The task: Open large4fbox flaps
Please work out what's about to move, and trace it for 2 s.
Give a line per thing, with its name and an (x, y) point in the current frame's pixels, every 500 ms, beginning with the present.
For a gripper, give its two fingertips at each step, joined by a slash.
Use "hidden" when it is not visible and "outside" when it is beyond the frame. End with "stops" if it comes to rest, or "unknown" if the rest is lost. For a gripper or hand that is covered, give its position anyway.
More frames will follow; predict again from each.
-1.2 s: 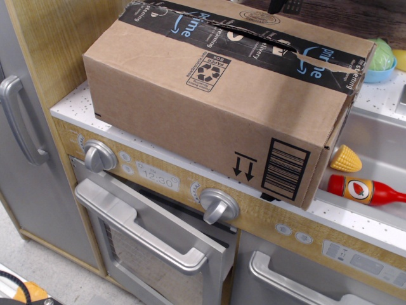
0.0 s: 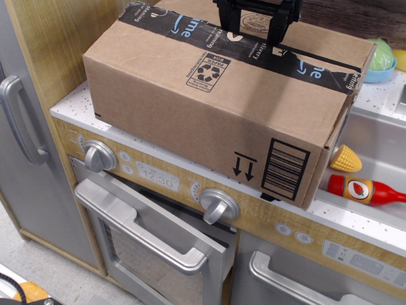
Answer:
black robot gripper: (230, 32)/(274, 45) (230, 25)/(275, 38) (231, 10)/(281, 24) (211, 26)/(272, 41) (200, 36)/(267, 52)

